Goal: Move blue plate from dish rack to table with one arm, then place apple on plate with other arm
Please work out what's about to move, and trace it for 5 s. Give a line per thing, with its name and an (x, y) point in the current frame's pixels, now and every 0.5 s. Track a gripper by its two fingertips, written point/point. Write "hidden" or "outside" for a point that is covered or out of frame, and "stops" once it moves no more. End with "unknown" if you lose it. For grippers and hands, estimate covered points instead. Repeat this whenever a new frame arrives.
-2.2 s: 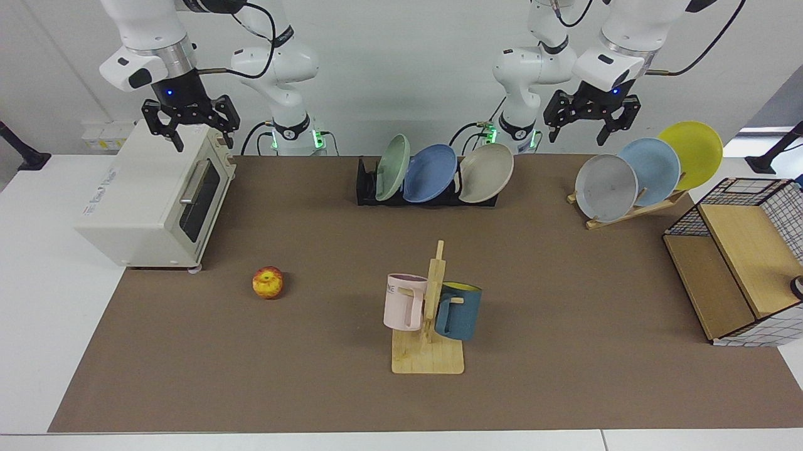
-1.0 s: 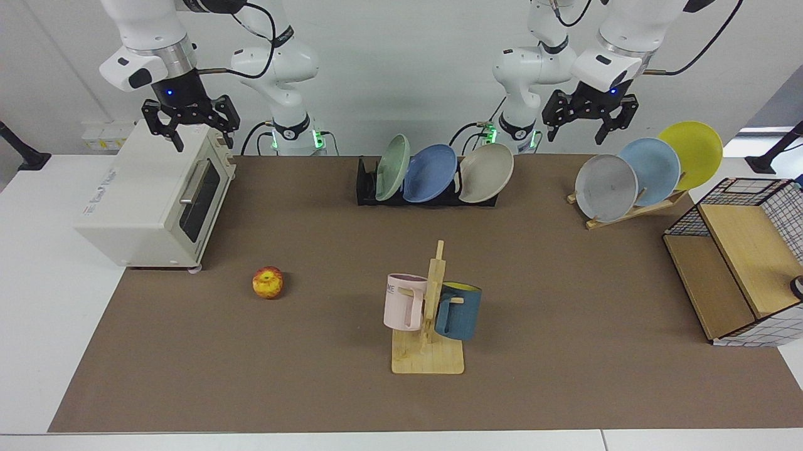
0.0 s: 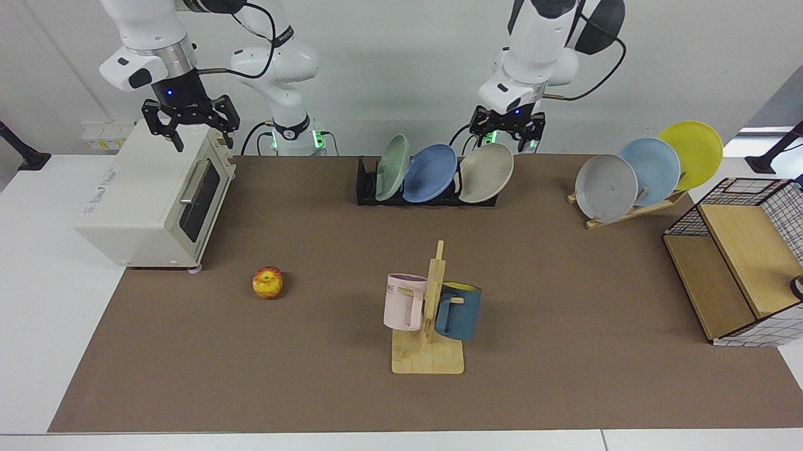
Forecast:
blue plate: (429, 173) (429, 173) (429, 173) (428, 174) (449, 177) (466, 194) (459, 230) (446, 248) (437, 252) (426, 256) (417, 259)
robot's left gripper: (479, 145)/(517, 149) (448, 156)/(480, 161) (437, 162)/(463, 167) (445, 165)/(451, 166) (465, 156)/(470, 157) (490, 180)/(495, 180) (477, 222)/(481, 223) (470, 237)/(474, 238) (455, 248)/(459, 248) (444, 245)/(455, 247) (466, 234)/(486, 236)
robot's right gripper: (184, 149)/(230, 146) (184, 149)/(230, 146) (184, 149)/(230, 146) (184, 149)/(230, 146) (184, 149)/(230, 146) (191, 149)/(237, 145) (201, 181)/(246, 175) (228, 255)/(269, 249) (243, 280)/(281, 274) (249, 286)/(286, 279) (250, 289)/(286, 283)

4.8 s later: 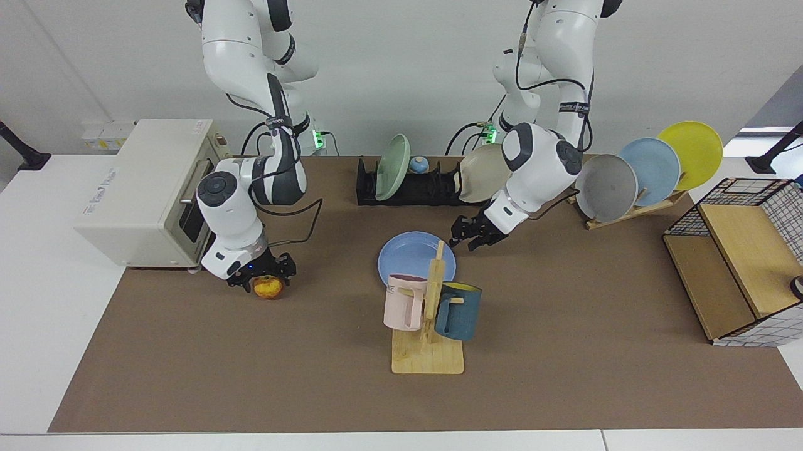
red-yellow apple: (267, 283) (266, 284) (267, 286) (308, 273) (393, 239) (411, 245) stops
robot's left gripper: (453, 243)/(471, 246) (494, 194)/(518, 195) (517, 159)/(556, 159) (532, 149)/(575, 150) (544, 148)/(587, 148) (560, 151)/(603, 148) stops
robot's right gripper: (251, 289)/(287, 283) (255, 289)/(282, 284) (264, 291)/(291, 287) (336, 261)/(364, 258) (392, 243)/(418, 239) (400, 252)/(425, 248) (406, 251)/(430, 246) (406, 252)/(430, 247) (377, 258)/(412, 254) (274, 222)/(316, 217) (206, 182)/(249, 176)

